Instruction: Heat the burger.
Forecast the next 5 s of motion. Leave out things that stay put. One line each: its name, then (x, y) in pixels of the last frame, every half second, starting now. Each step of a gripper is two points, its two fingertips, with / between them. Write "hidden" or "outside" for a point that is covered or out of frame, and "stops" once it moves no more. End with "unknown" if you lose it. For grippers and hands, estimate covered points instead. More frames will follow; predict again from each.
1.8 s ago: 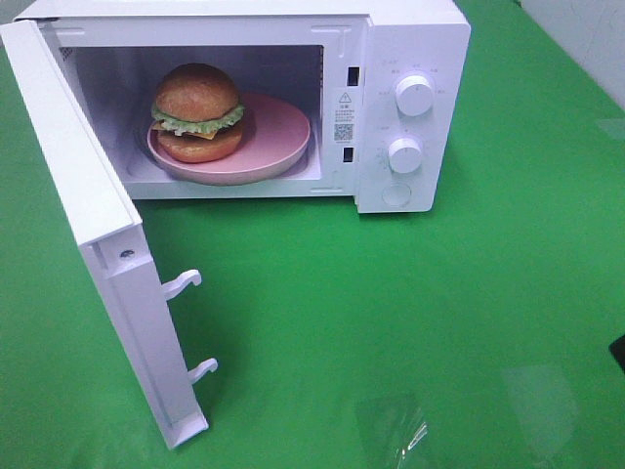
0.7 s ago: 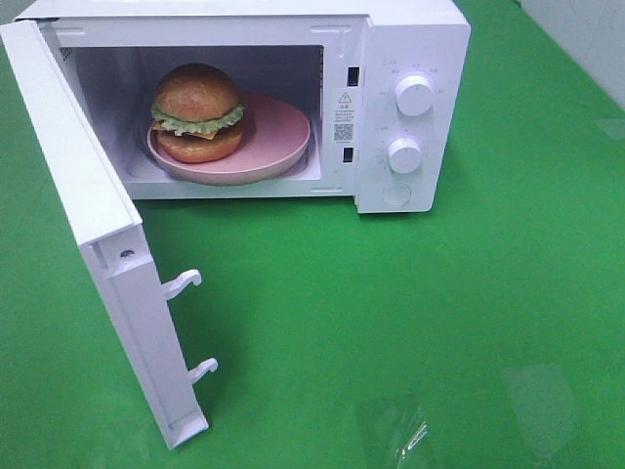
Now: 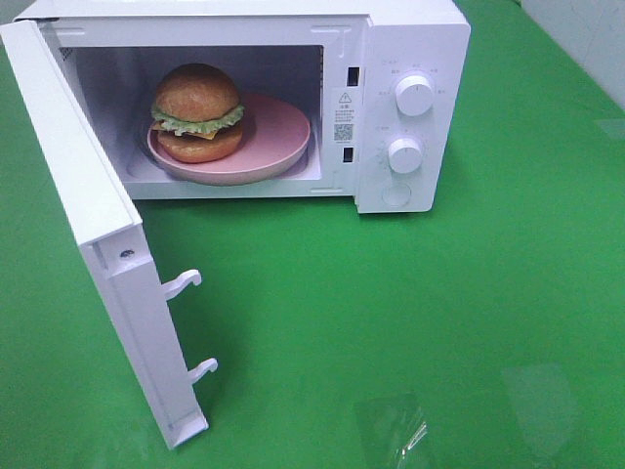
white microwave door: (103, 221) (103, 221) (103, 221) (103, 221) (103, 221) (103, 221) (103, 221) (103, 221) (111, 218) (154, 191) (188, 160)
left gripper: outside outside outside outside outside outside outside outside (39, 166)/(36, 159) (99, 151)/(96, 144) (163, 135)/(161, 128)

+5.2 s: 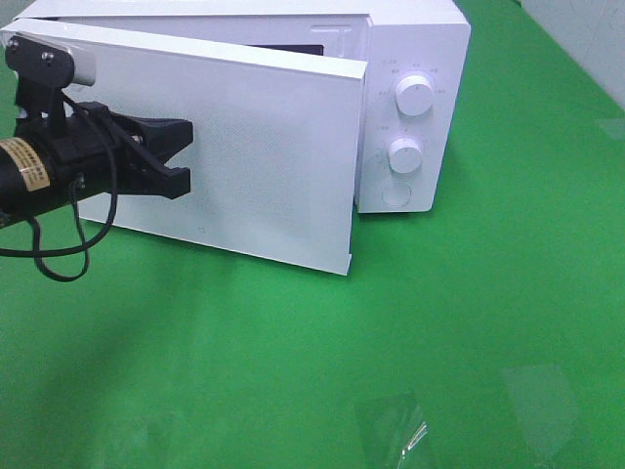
white microwave door: (197, 149) (201, 129) (202, 121) stops
left gripper: (192, 134)/(189, 127) (256, 120)/(253, 113) (307, 115)/(302, 110) (303, 114)/(297, 109) (313, 221)/(308, 215) (225, 278)/(216, 273) outside outside outside outside outside

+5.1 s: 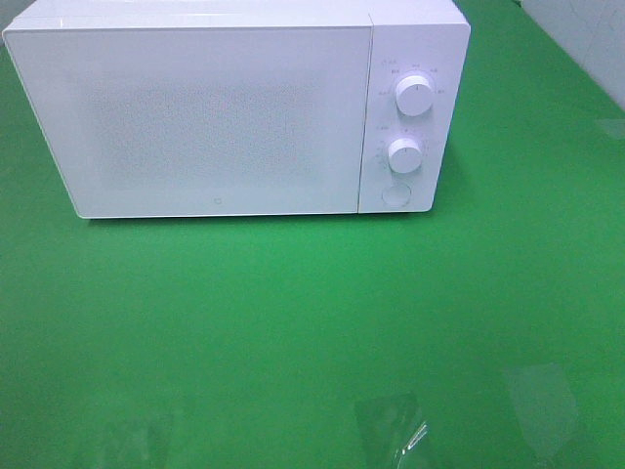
right gripper: outside outside outside outside outside (574, 102)/(584, 92) (523, 119)/(562, 123) (459, 142)/(516, 149) (411, 155)/(477, 161) (385, 152)/(455, 156) (368, 149)/(439, 152)

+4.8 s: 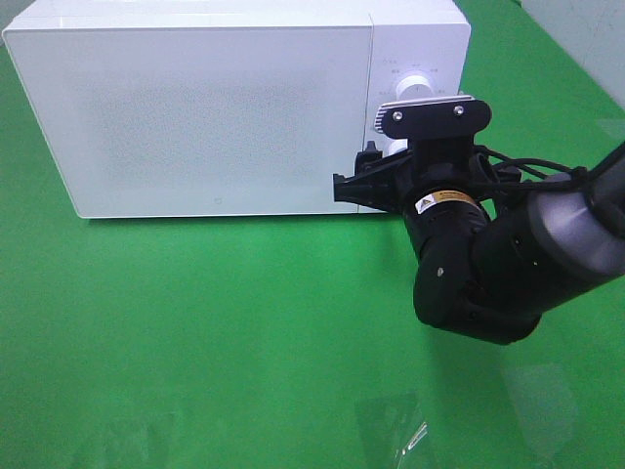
right gripper: (369, 149)/(441, 152) (365, 149)/(436, 152) (375, 152)/(429, 154) (386, 155)/(422, 155) (394, 147)/(414, 163) (402, 139)/(407, 171) (403, 138)/(405, 173) (392, 123)/(410, 178) (357, 126)/(388, 166) (343, 143)/(364, 151) (398, 158)/(406, 151)

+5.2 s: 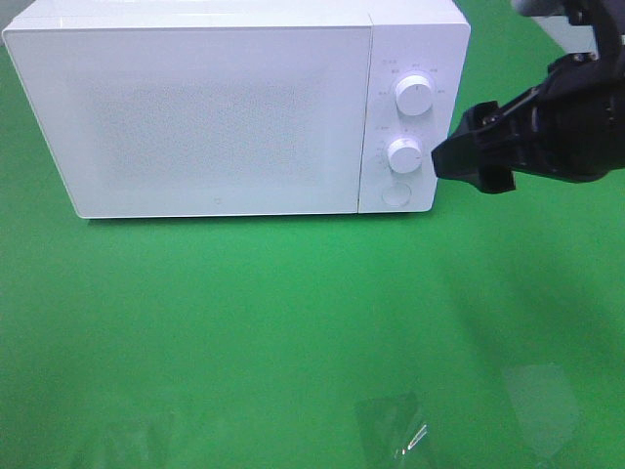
right gripper: (434, 163)/(439, 155) (548, 192)/(550, 181) outside outside outside outside outside outside (604, 107)/(610, 94) (568, 112)/(575, 102) (481, 162)/(488, 154)

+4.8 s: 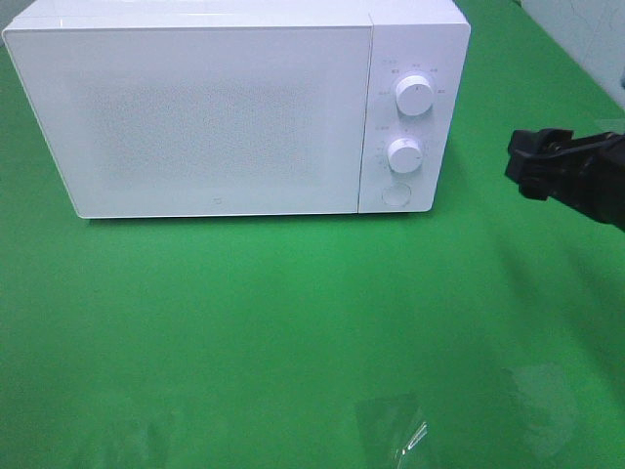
white microwave door: (202, 121) (202, 121) (202, 121) (202, 121) (202, 121) (202, 121) (202, 121) (202, 121) (202, 121) (202, 121) (196, 152)
right gripper: (510, 150)/(517, 141) (439, 179)/(446, 173) (419, 182)/(424, 184) (429, 190)/(432, 198) (428, 222)/(430, 230) (418, 227)/(420, 235) (408, 211)/(409, 218) (397, 194)/(398, 201) (395, 192)/(396, 199) (393, 191)/(394, 197) (389, 191)/(390, 198)

